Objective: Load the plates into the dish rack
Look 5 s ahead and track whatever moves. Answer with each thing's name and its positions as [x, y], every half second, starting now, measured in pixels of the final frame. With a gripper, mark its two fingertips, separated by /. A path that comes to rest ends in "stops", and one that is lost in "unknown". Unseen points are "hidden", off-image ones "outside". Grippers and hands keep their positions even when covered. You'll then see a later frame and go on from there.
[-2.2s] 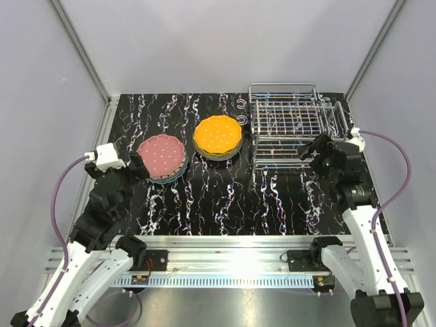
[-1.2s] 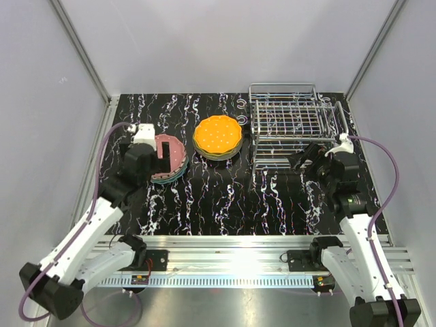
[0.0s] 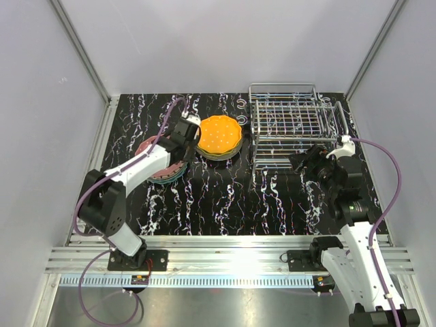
pink dotted plate: [159, 157] [159, 157] [159, 156] [159, 156] [158, 155] [157, 155] [155, 154] [159, 154] [164, 152] [170, 151] [175, 150]
robot's left gripper: [178, 153]/[188, 156] [181, 153]/[189, 156] [179, 156]/[185, 159] [178, 159]/[183, 161] [182, 159]/[182, 159] [178, 146]/[178, 146] [174, 143]/[174, 143] [175, 142]/[175, 142] [177, 142]/[177, 142] [182, 141]/[182, 141] [184, 140]/[184, 140]
robot's right gripper: [290, 156]/[305, 162] [290, 156]/[305, 162] [289, 156]/[305, 163] [289, 156]/[305, 163] [289, 156]/[305, 163] [278, 157]/[294, 161] [222, 173]/[238, 166] [179, 178]/[198, 166] [169, 166]/[188, 156] [171, 158]/[189, 151] [177, 153]/[188, 150]

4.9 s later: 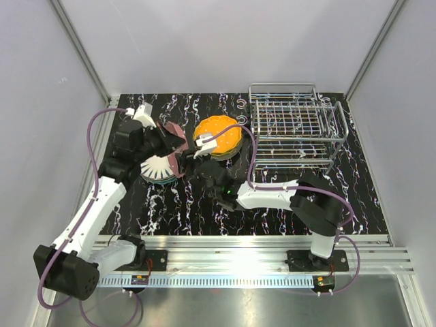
pink dotted plate: [175, 150] [177, 152] [182, 161] [192, 159] [238, 130] [302, 105] [324, 99] [333, 98] [338, 100] [343, 101] [343, 102]
robot's left gripper: [184, 140]/[184, 140] [185, 141]/[186, 140] [177, 136]/[192, 133] [158, 130]/[179, 127] [151, 130]/[173, 126] [150, 132]/[172, 127] [154, 132]/[176, 128] [161, 135]/[184, 132] [163, 136]/[186, 133] stops
robot's right gripper: [177, 154]/[189, 150] [181, 153]/[188, 151] [188, 159]/[194, 156] [194, 155]/[200, 153] [242, 117]/[250, 117] [318, 103]/[327, 104] [336, 88]/[345, 89] [355, 91]/[363, 91] [359, 89]/[367, 89] [356, 90]/[364, 90] [354, 91]/[362, 90]

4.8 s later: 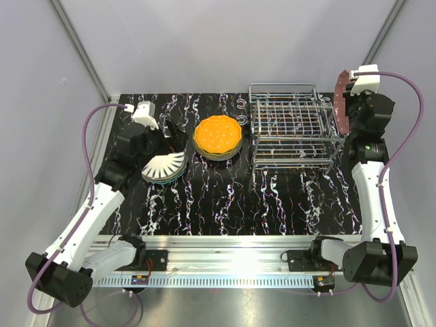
pink dotted plate: [343, 102] [343, 103] [345, 104] [345, 107] [341, 108] [339, 106] [337, 102] [337, 103] [337, 104] [334, 100] [325, 103]
metal wire dish rack: [296, 128] [295, 127] [294, 127] [294, 127] [293, 127] [292, 125] [290, 123] stops
robot's right gripper: [354, 91]/[362, 90] [353, 92]/[362, 92] [353, 96]/[361, 96] [350, 101]/[358, 100] [346, 100]/[354, 100] [344, 97]/[352, 96] [342, 95]/[350, 94] [341, 95]/[349, 95] [341, 97]/[349, 97] [338, 92]/[346, 92] [314, 116]/[337, 114]

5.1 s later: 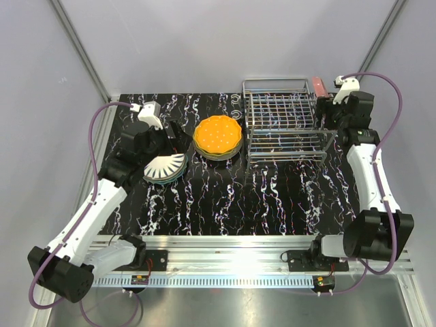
pink dotted plate: [323, 104] [328, 102] [332, 102] stops
robot's left gripper: [170, 139]/[192, 138] [170, 139]/[192, 138] [170, 140]/[192, 138] [171, 140]/[192, 138] [171, 140]/[193, 138] [172, 142]/[194, 140] [166, 145]/[189, 142] [172, 151]/[192, 152] [178, 160]/[186, 161] [179, 151]/[190, 152] [211, 131]/[224, 136]
robot's right gripper: [315, 116]/[337, 115] [325, 111]/[344, 113] [334, 108]/[347, 111] [333, 100]/[355, 105] [336, 93]/[361, 98] [339, 112]/[358, 117] [308, 154]/[316, 157] [301, 166]/[307, 167] [298, 170]/[304, 171] stops

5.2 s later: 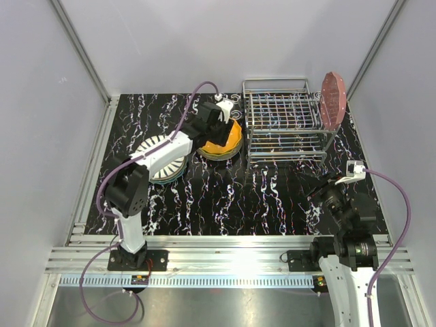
orange dotted plate: [218, 134] [218, 134] [217, 134] [214, 134] [209, 134] [208, 137] [204, 141] [197, 151] [189, 160] [183, 163] [184, 160]
robot's left gripper: [218, 134]/[228, 139] [225, 143]/[233, 147] [226, 147]/[233, 152] [230, 148]/[230, 148] [227, 137]/[227, 137] [224, 130]/[224, 130] [214, 128]/[214, 128] [206, 138]/[206, 138] [191, 144]/[191, 144] [188, 147]/[188, 147] [187, 144]/[187, 144]
robot's right gripper: [297, 173]/[303, 173] [297, 173]/[302, 174] [298, 173]/[303, 174] [298, 173]/[303, 174] [296, 174]/[301, 174] [290, 171]/[295, 171] [283, 169]/[289, 169] [235, 182]/[247, 176] [198, 179]/[217, 170] [184, 170]/[204, 161] [182, 169]/[203, 160]

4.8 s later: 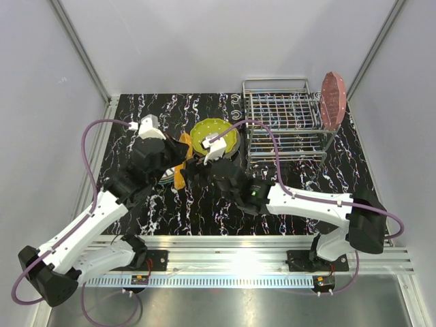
orange dotted plate: [183, 161] [186, 159] [192, 159] [198, 158] [212, 159] [240, 151] [281, 112] [323, 91] hidden hidden hidden
robot's left gripper: [187, 145]/[187, 145] [188, 144]/[188, 144] [187, 144]/[187, 144] [193, 144]/[193, 144] [195, 128]/[214, 122] [161, 135]/[186, 136] [146, 146]/[173, 148] [145, 145]/[172, 147] [146, 145]/[173, 147] stops
robot's right gripper: [181, 170]/[202, 161] [185, 165]/[204, 157] [192, 164]/[210, 156] [196, 163]/[203, 160] [214, 163]/[221, 160] [242, 151]/[249, 149] [294, 101]/[303, 100] [327, 89]/[336, 88] [332, 94]/[340, 93] [335, 97]/[343, 96] [332, 98]/[340, 97]

